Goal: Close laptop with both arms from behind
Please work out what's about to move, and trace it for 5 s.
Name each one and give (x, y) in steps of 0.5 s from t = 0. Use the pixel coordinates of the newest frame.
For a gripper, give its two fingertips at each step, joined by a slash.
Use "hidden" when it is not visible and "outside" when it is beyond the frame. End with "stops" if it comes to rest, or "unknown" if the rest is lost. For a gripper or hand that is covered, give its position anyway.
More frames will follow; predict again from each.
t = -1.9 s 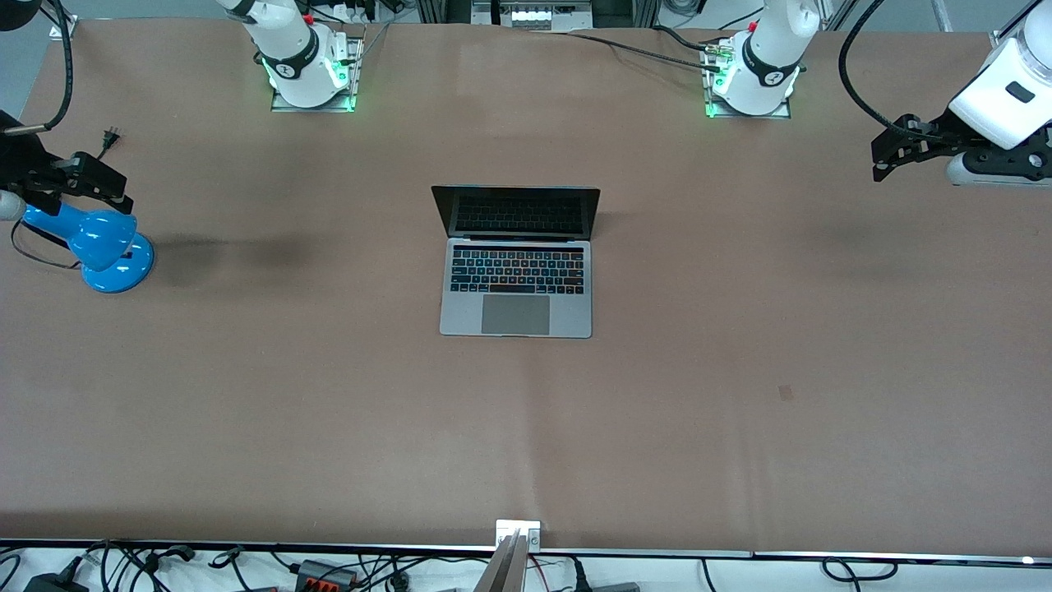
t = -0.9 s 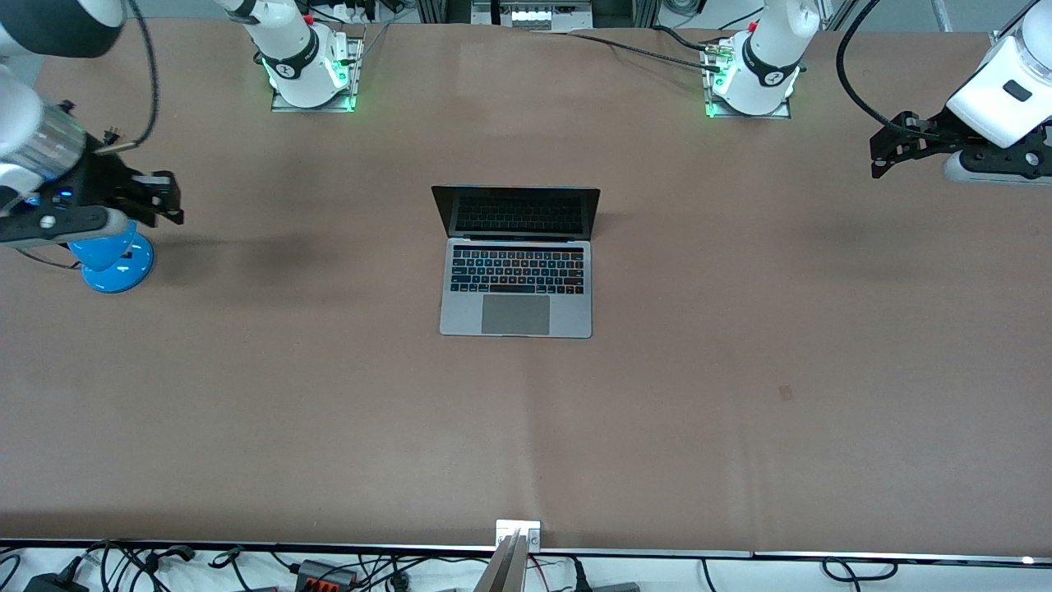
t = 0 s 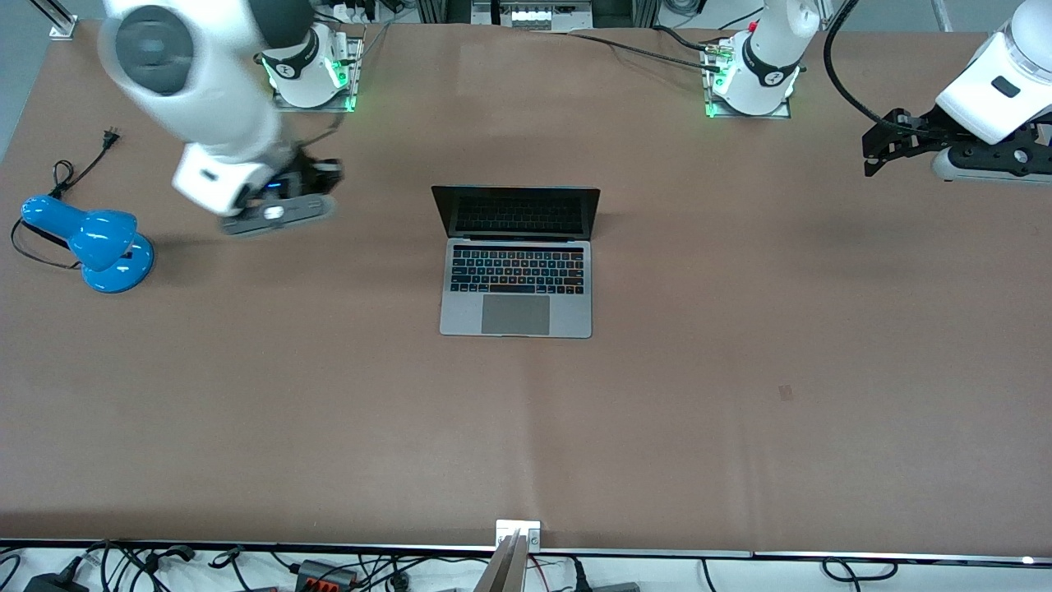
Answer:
silver laptop: (516, 261) (516, 261) (516, 261) (516, 261) (516, 261) (516, 261) (516, 261) (516, 262) (516, 266) (516, 273) (516, 283)
robot's left gripper: (869, 171)/(941, 176) (869, 171)/(942, 176) (868, 170)/(941, 175) (806, 148)/(862, 165) (742, 127)/(759, 133) (629, 140)/(629, 141) (583, 155)/(584, 155) (569, 176)/(569, 176) (567, 188)/(567, 188) (569, 212)/(570, 212) (573, 237)/(573, 237)
robot's right gripper: (319, 201)/(320, 201) (392, 185)/(393, 185) (423, 173)/(423, 173) (432, 161)/(433, 161) (442, 152)/(442, 152) (446, 150)/(447, 150) (452, 162)/(453, 162) (453, 171)/(453, 171) (447, 186)/(448, 186) (447, 204)/(448, 204) (442, 229)/(442, 229)

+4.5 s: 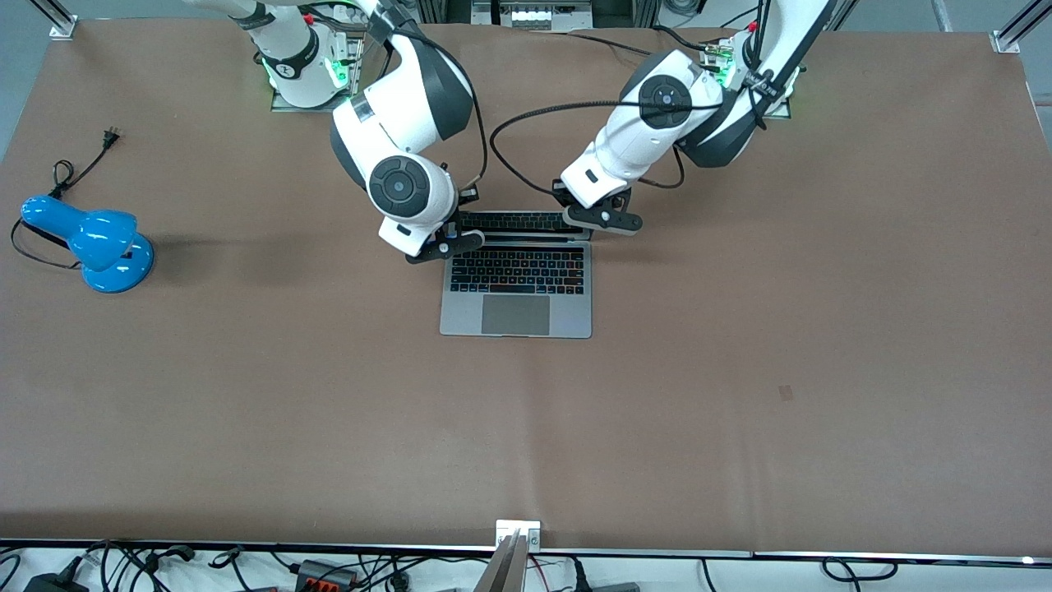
robot's left gripper: (570, 213)/(570, 213) (573, 238)/(573, 238) (576, 269)/(577, 269) (574, 287)/(575, 287) (577, 297)/(577, 297) (577, 302)/(577, 302) (574, 306)/(574, 307) (572, 310)/(572, 311) (572, 313)/(573, 313) (585, 307)/(586, 307) (628, 264)/(634, 265)
robot's right gripper: (447, 205)/(448, 205) (442, 230)/(442, 230) (446, 247)/(447, 246) (448, 263)/(448, 263) (451, 281)/(452, 281) (456, 290)/(456, 290) (460, 300)/(460, 300) (463, 307)/(463, 307) (464, 308)/(465, 308) (462, 310)/(463, 310) (447, 315)/(448, 315)

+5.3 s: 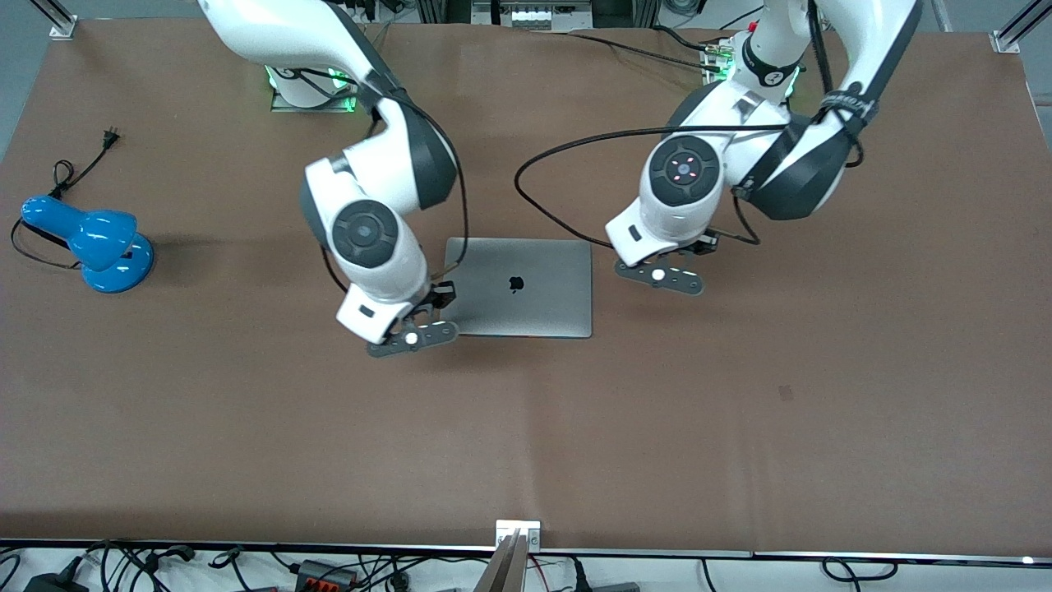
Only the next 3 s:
robot's left gripper: (654, 242)/(680, 248) (735, 242)/(797, 246) (830, 236)/(895, 235) (857, 213)/(923, 216) (851, 208)/(916, 211) stops
robot's right gripper: (410, 316)/(426, 312) (308, 305)/(368, 299) (200, 307)/(264, 311) (91, 301)/(149, 315) (47, 276)/(110, 284) (66, 240)/(128, 245) (70, 204)/(133, 207)

